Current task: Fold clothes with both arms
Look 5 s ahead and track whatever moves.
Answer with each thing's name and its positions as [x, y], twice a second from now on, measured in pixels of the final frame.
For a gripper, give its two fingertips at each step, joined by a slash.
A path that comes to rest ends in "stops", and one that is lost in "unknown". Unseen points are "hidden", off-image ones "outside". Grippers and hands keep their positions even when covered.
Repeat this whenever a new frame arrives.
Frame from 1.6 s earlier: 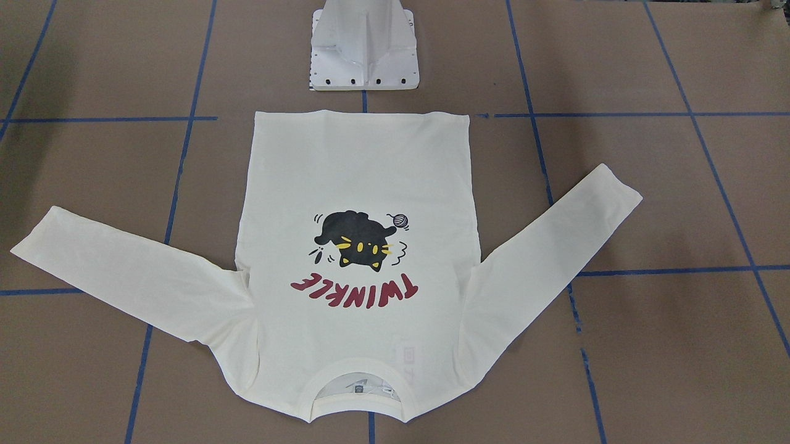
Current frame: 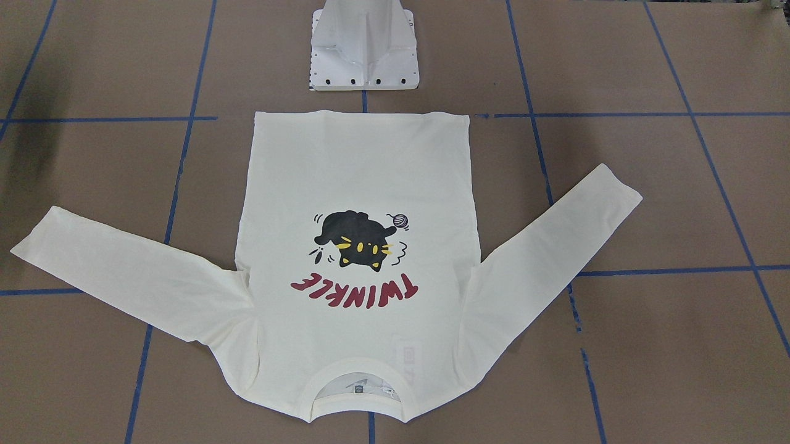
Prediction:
white long-sleeve shirt with cat print: [353, 271] [353, 271] [353, 271] [353, 271] [353, 271] [353, 271] [354, 271] [354, 271] [363, 272] [371, 273] [379, 274]
robot's right gripper: outside outside [37, 214]/outside [56, 220]/[12, 228] [62, 222]/[22, 229] [59, 223]/[29, 229] [62, 224]/[40, 228] [59, 221]/[58, 221] [118, 228]/[116, 229] [227, 256]/[226, 257] [359, 276]/[357, 276]

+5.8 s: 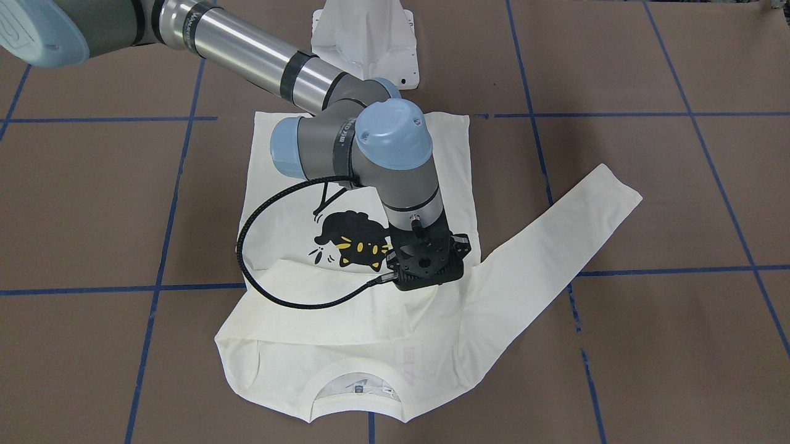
robot's left gripper: outside outside outside outside/[757, 197] [716, 187]/[680, 189] [636, 174]/[609, 186] [635, 175]/[607, 189] [640, 178]/[612, 193] [634, 180]/[609, 192] [631, 181]/[608, 192] [620, 186]/[611, 190]
robot's right gripper: [437, 282]/[435, 282] [476, 265]/[467, 268] [494, 254]/[455, 267] [473, 243]/[421, 253] [324, 269]/[267, 276] [131, 277]/[67, 292] [72, 270]/[8, 286] [71, 267]/[7, 283] stops

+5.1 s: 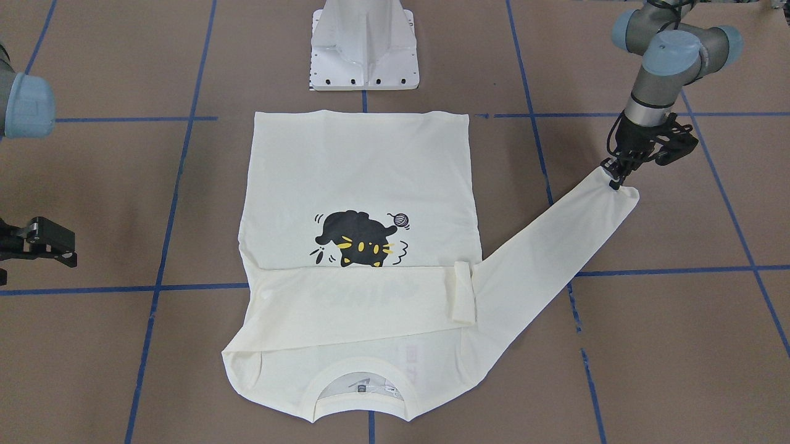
white long-sleeve shirt with cat print: [385, 271] [379, 272] [372, 272] [365, 273] [359, 273] stops
robot's left gripper: [618, 187]/[612, 189] [603, 185]/[602, 185] [568, 207]/[568, 207] [465, 216]/[464, 217] [335, 235]/[334, 235] [300, 250]/[299, 251] [266, 257]/[265, 257] [257, 258]/[256, 258] [254, 246]/[214, 253] [321, 232]/[273, 236] [448, 180]/[404, 176]
robot's right gripper: [73, 262]/[8, 279] [65, 254]/[2, 270] [45, 224]/outside [36, 209]/outside [36, 209]/outside [37, 210]/outside [37, 209]/outside [38, 209]/outside [47, 208]/outside [96, 198]/[42, 207] [220, 179]/[176, 182]

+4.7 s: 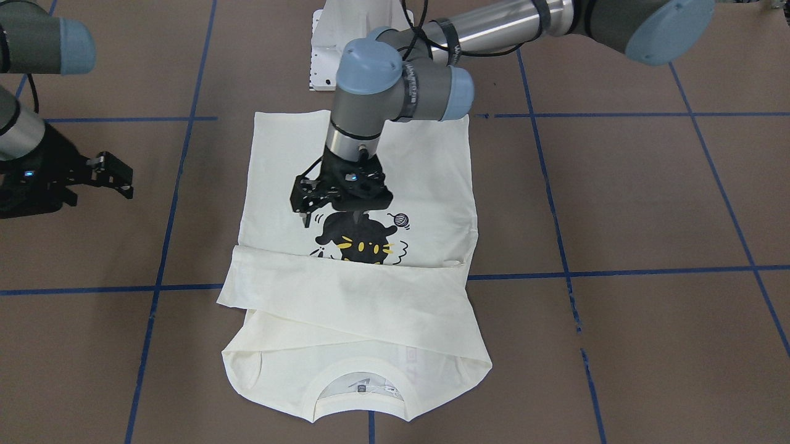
robot's left gripper: [355, 221]/[308, 223] [481, 161]/[437, 155] [508, 137]/[464, 129] [506, 131]/[462, 122] [505, 128]/[461, 119] [506, 128]/[462, 119] [509, 136]/[469, 135] [487, 120]/[454, 125] [485, 123]/[455, 130] [481, 119]/[453, 126] [479, 118]/[454, 124]
robot's right gripper: [132, 195]/[79, 202] [252, 164]/[210, 166] [290, 127]/[253, 127] [283, 126]/[246, 125] [278, 127]/[246, 125] [264, 127]/[263, 127] [269, 120]/[268, 120] [272, 110]/[272, 110] stops

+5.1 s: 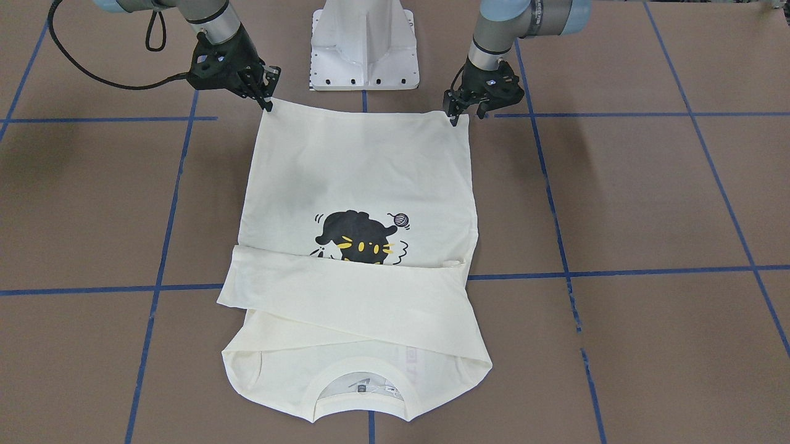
white long-sleeve shirt with cat print: [357, 269] [357, 268] [358, 267] [358, 266] [360, 258] [362, 249] [361, 231] [360, 213] [359, 198] [361, 220] [361, 234]
robot's left gripper: [479, 118]/[454, 124] [477, 117]/[455, 124] [474, 119]/[457, 124] [471, 119]/[457, 122] [465, 120]/[463, 120] [463, 93]/[462, 94] [454, 38]/[453, 38] [454, 25]/[452, 25] [460, 53]/[458, 53] [471, 113]/[469, 113] [493, 164]/[491, 164]
robot's right gripper: [270, 110]/[269, 110] [269, 111]/[268, 111] [268, 111]/[267, 111] [266, 112]/[265, 112] [265, 113]/[264, 113] [253, 100]/[252, 100] [235, 52]/[234, 52] [241, 51]/[240, 51] [235, 108]/[235, 108] [238, 162]/[237, 163] [235, 212]/[234, 211]

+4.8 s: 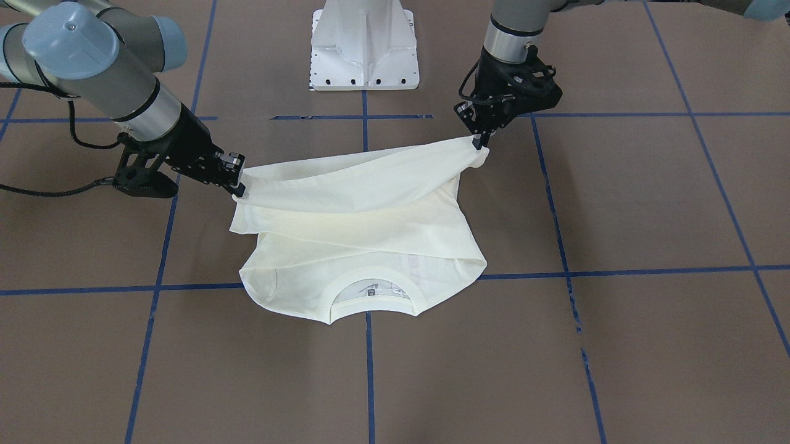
white long-sleeve shirt with cat print: [362, 233] [361, 236] [360, 238] [359, 239] [359, 239] [359, 240] [359, 241] [359, 241] [359, 241] [347, 225] [324, 197]
robot's left gripper: [479, 146]/[478, 146] [501, 185]/[499, 185] [495, 212]/[493, 212] [488, 230]/[486, 231] [488, 247]/[486, 248] [506, 243]/[476, 254] [522, 208]/[480, 225] [512, 191]/[470, 206] [504, 185]/[463, 199] [503, 183]/[461, 197] [501, 179]/[459, 192]
robot's right gripper: [241, 193]/[241, 193] [227, 238]/[226, 237] [227, 262]/[227, 262] [236, 281]/[235, 280] [242, 290]/[241, 290] [254, 290]/[231, 284] [269, 242]/[226, 236] [271, 203]/[231, 199] [262, 194]/[229, 191] [251, 188]/[247, 187] [241, 131]/[239, 131]

